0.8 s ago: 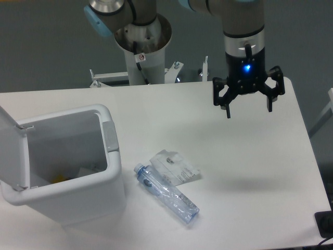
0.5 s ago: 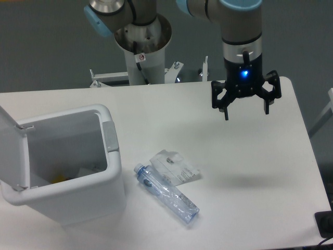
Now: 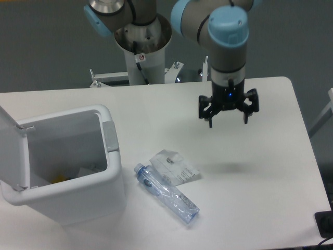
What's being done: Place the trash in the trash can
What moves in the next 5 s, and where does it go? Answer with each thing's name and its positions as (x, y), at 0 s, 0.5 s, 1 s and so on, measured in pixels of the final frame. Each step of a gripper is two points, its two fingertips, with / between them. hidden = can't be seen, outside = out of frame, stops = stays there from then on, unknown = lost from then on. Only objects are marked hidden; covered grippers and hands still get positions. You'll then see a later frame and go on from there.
white plastic wrapper: (175, 167) (175, 167) (175, 167) (175, 168) (181, 169) (198, 167) (205, 160) (142, 123) (76, 132) (84, 158) (91, 165)
gripper: (243, 120)/(211, 123) (224, 141)/(198, 151) (204, 158)/(180, 169) (192, 163)/(175, 170) (185, 166)/(180, 168) (206, 155)/(206, 155) (212, 156)/(212, 156) (147, 107)/(147, 107) (68, 119)/(68, 119) (81, 117)/(35, 106) (160, 121)/(118, 121)

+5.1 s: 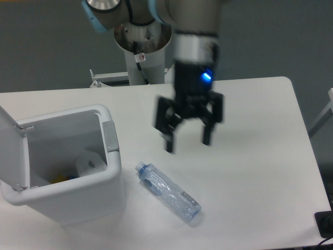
clear plastic bottle: (170, 192) (170, 192) (170, 192) (170, 192) (170, 187) (177, 184) (180, 173) (181, 155) (135, 150) (77, 158) (67, 155)
gripper: (195, 135)/(159, 140) (230, 186)/(206, 203) (209, 204)/(186, 220) (207, 204)/(183, 220) (201, 208)/(188, 217) (202, 208)/(188, 217) (245, 205)/(229, 215) (267, 175)/(245, 179) (176, 172)/(146, 170) (86, 188)/(57, 179) (67, 181)/(21, 163)

